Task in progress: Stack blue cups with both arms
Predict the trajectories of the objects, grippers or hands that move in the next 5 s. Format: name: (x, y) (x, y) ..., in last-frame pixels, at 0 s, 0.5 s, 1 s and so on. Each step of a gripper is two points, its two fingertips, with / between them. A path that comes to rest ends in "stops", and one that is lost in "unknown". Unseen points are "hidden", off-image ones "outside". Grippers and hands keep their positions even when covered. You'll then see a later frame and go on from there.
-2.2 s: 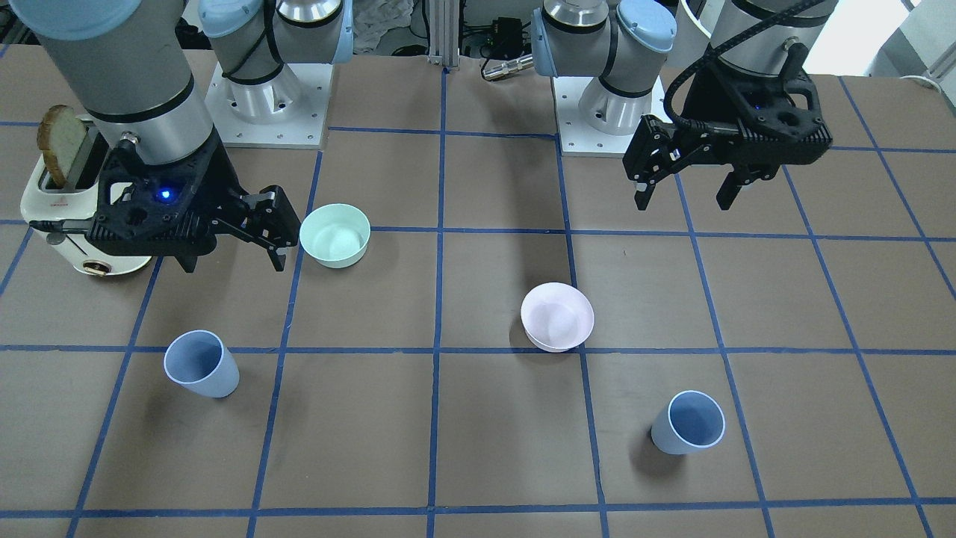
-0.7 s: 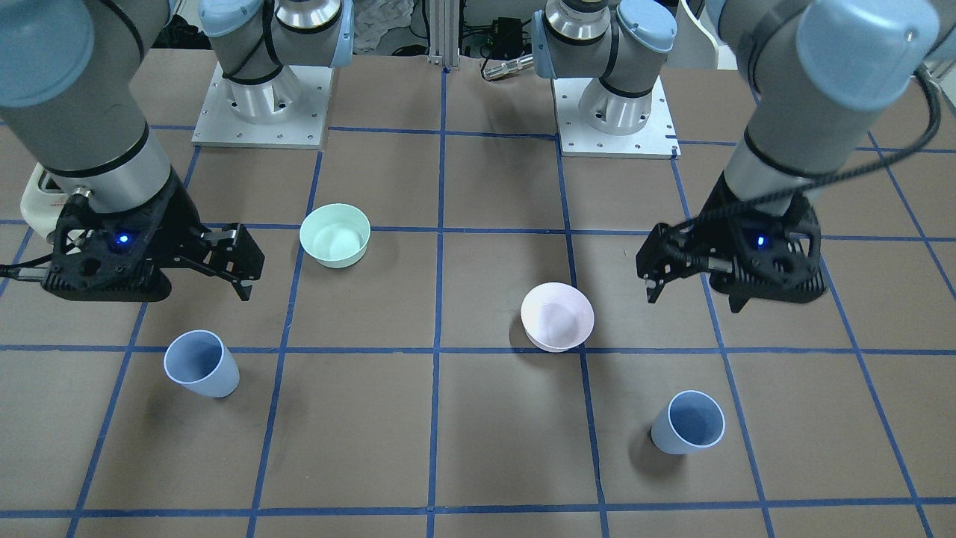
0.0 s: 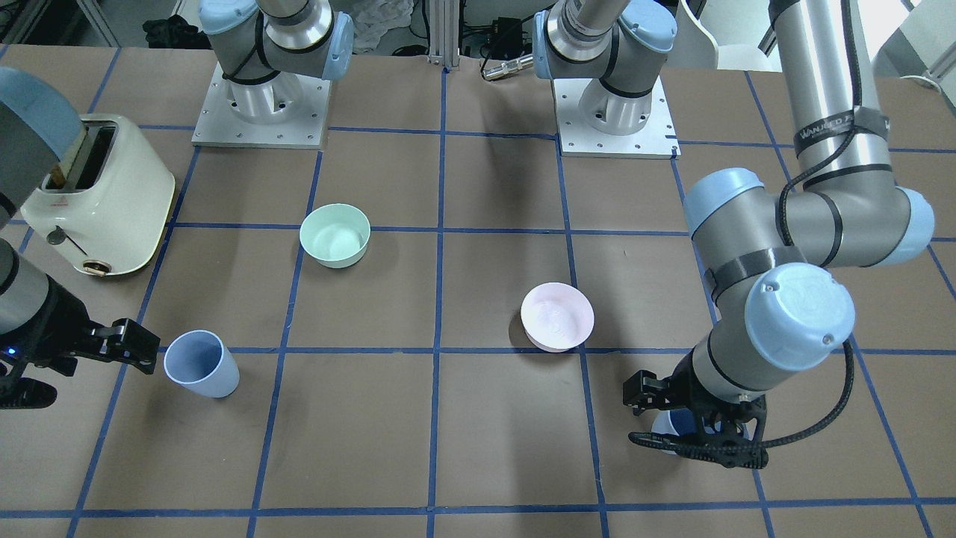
blue cup: (202, 363) (202, 363) (202, 363) (202, 363) (202, 363) (201, 365) (199, 367) (218, 353) (247, 330) (316, 309) (394, 289)
blue cup: (689, 423) hidden hidden hidden (459, 360) (450, 353) (435, 342) stops
robot's left gripper: (702, 418)/(638, 408) (681, 420)/(640, 413) (657, 418)/(654, 418) (564, 415)/(561, 414) (450, 367)/(447, 366) (420, 336)/(417, 335) (414, 331)/(407, 328) (456, 334)/(404, 319) (559, 253)/(484, 240) (654, 189)/(578, 187) (672, 243)/(595, 240)
robot's right gripper: (152, 365)/(78, 367) (177, 372)/(111, 373) (185, 365)/(122, 366) (196, 361)/(142, 363) (189, 364)/(164, 365) (179, 365)/(167, 366) (173, 365)/(167, 366) (164, 358)/(161, 358) (202, 331)/(199, 331) (313, 287)/(310, 287) (368, 274)/(365, 274)

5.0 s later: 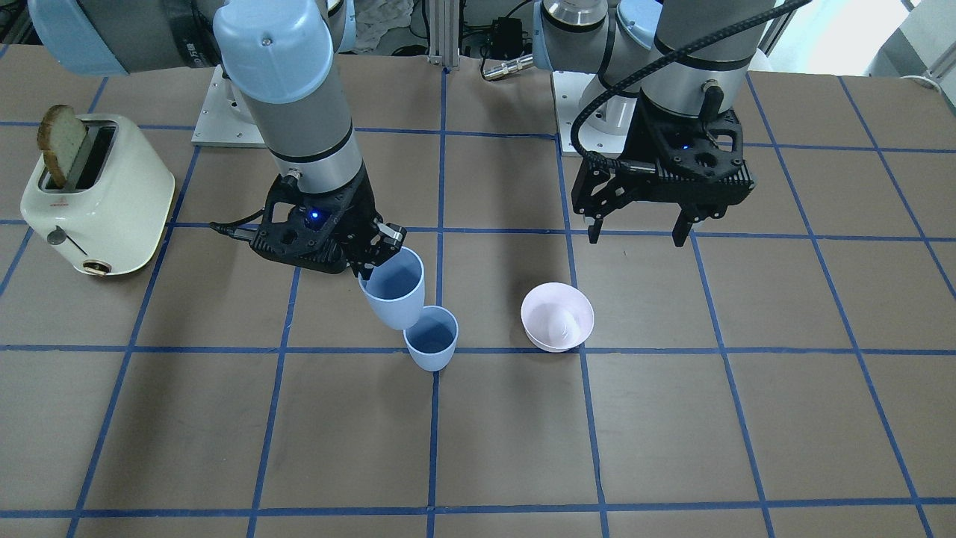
blue cup: (393, 288) (411, 296) (424, 303) (426, 311) (428, 315) (429, 320) stops
robot's left gripper: (670, 241)/(594, 239) (692, 231)/(617, 227) (691, 192)/(619, 191) stops
robot's right gripper: (366, 274)/(363, 273) (391, 283)/(389, 282) (398, 290)/(395, 290) (399, 295)/(397, 294) (408, 299)/(389, 294) (408, 311)/(358, 298) (287, 277)/(210, 272) (231, 206)/(152, 208) (228, 207)/(147, 208) (229, 212)/(148, 212) (232, 215)/(153, 213)

